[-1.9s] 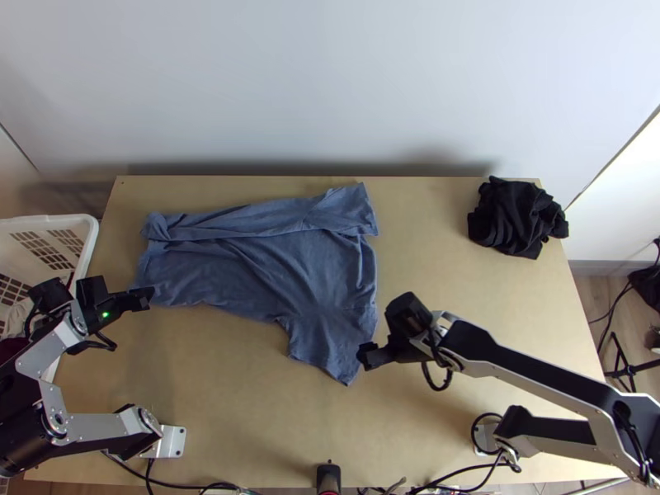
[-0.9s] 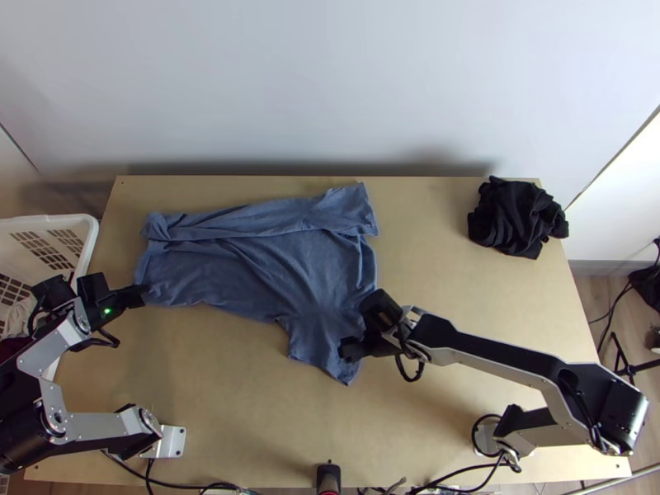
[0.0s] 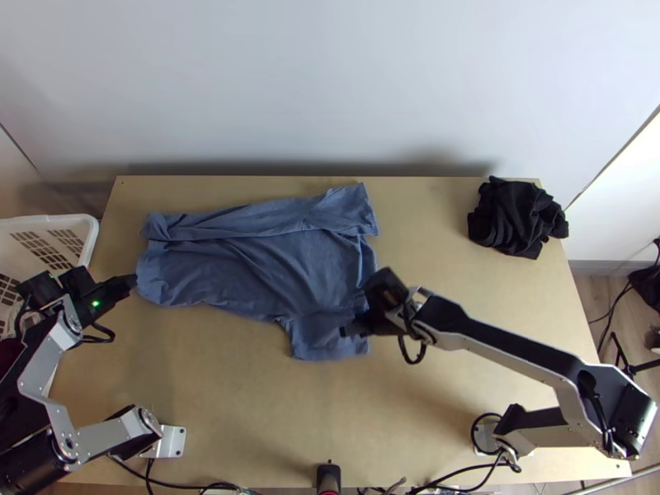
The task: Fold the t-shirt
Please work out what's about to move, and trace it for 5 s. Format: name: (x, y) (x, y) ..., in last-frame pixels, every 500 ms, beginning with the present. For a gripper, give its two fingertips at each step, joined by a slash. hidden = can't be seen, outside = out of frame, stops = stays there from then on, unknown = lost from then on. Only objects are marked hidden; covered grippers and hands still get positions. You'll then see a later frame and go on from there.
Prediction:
blue t-shirt: (277, 261) (268, 251) (268, 235) (273, 234) (273, 234) (273, 234) (273, 234) (273, 234) (273, 234) (264, 235) (266, 236)
robot's left gripper: (137, 276)/(137, 276) (117, 246)/(117, 246) (106, 227)/(106, 227) (129, 225)/(129, 225) (103, 242)/(119, 222) (102, 257)/(118, 234) (133, 255)/(144, 231) (144, 243)/(150, 226) (153, 238)/(153, 238) (120, 232)/(120, 232) (157, 204)/(157, 204)
robot's right gripper: (352, 323)/(352, 323) (353, 256)/(353, 256) (361, 214)/(361, 214) (359, 208)/(359, 208) (359, 220)/(386, 226) (363, 232)/(397, 237) (370, 256)/(405, 258) (372, 258)/(407, 260) (371, 252)/(407, 254) (371, 246)/(406, 248) (372, 243)/(407, 246)

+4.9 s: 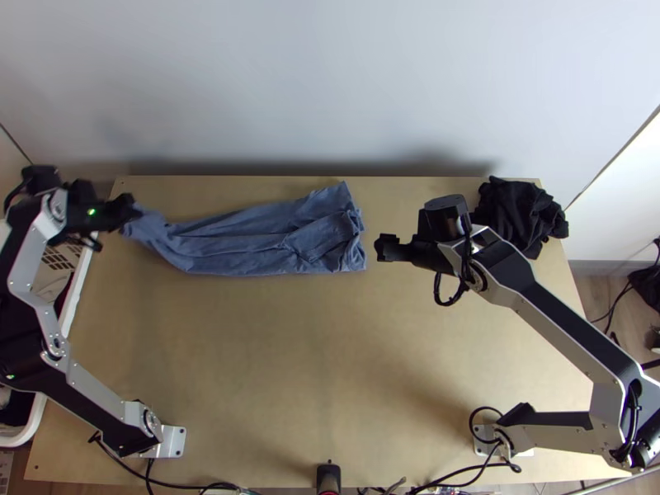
blue t-shirt: (262, 236) (280, 235) (300, 233) (312, 237) stops
robot's left gripper: (145, 213)/(145, 213) (227, 197)/(227, 197) (313, 198)/(313, 198) (351, 226)/(375, 228) (312, 182)/(341, 177) (204, 163)/(236, 153) (191, 204)/(198, 202) (213, 235)/(213, 235) (245, 233)/(245, 233) (276, 228)/(276, 228) (275, 237)/(275, 237)
robot's right gripper: (371, 243)/(407, 245) (379, 248)/(413, 251) (406, 253)/(438, 260) (419, 259)/(451, 267) (413, 270)/(444, 278) (374, 282)/(402, 294) (346, 261)/(350, 263) (310, 244)/(310, 244) (298, 231)/(298, 231) (310, 238)/(310, 238) (349, 232)/(349, 232)

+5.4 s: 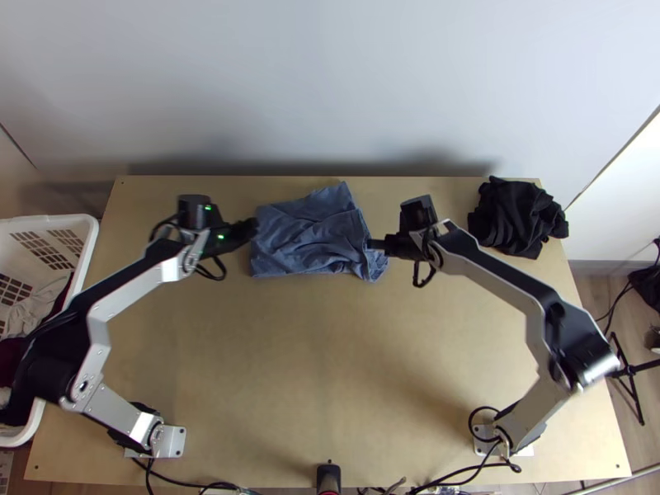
blue t-shirt: (315, 237) (315, 237) (315, 237) (315, 237) (315, 237) (315, 237) (317, 229) (328, 194) (339, 159) (403, 125) (505, 131)
robot's left gripper: (256, 233)/(256, 233) (207, 224)/(207, 224) (172, 234)/(172, 234) (146, 241)/(146, 241) (129, 246)/(129, 246) (124, 249)/(124, 249) (114, 251)/(114, 251) (101, 252)/(101, 252) (103, 261)/(103, 261) (105, 262)/(105, 262) (111, 266)/(111, 266)
robot's right gripper: (382, 244)/(382, 244) (338, 252)/(338, 251) (326, 301)/(337, 273) (318, 308)/(322, 273) (309, 292)/(313, 258) (308, 268)/(313, 235) (311, 249)/(311, 246) (315, 210)/(316, 208) (346, 133)/(348, 131) (431, 93)/(434, 92) (538, 95)/(542, 95)

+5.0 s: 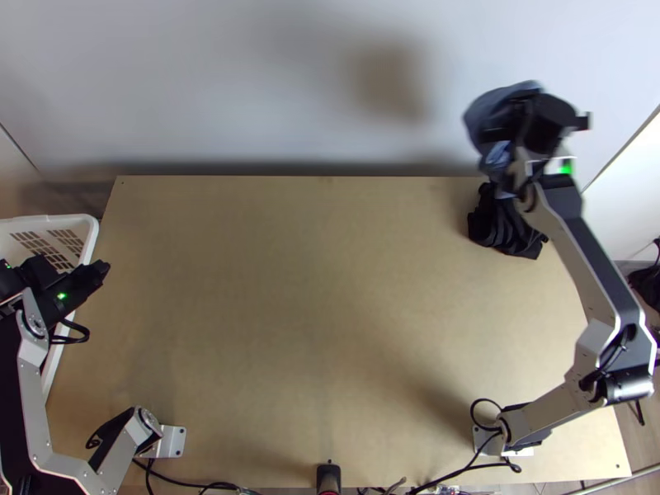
blue t-shirt: (505, 131) (570, 141) (549, 179) (532, 206) (526, 215) stops
robot's left gripper: (111, 266)/(111, 266) (118, 270)/(118, 270) (124, 281)/(124, 281) (121, 296)/(121, 296) (119, 299)/(119, 299) (120, 299)/(120, 299) (110, 309)/(132, 293) (119, 300)/(146, 289) (124, 293)/(153, 292) (152, 301)/(182, 303) (155, 305)/(185, 306)
robot's right gripper: (538, 95)/(542, 95) (610, 108)/(614, 107) (598, 149)/(601, 148) (523, 197)/(525, 196) (510, 212)/(513, 212) (490, 206)/(528, 202) (480, 219)/(527, 217) (522, 258)/(565, 274) (545, 275)/(583, 293) (477, 300)/(517, 299) (469, 306)/(507, 304)

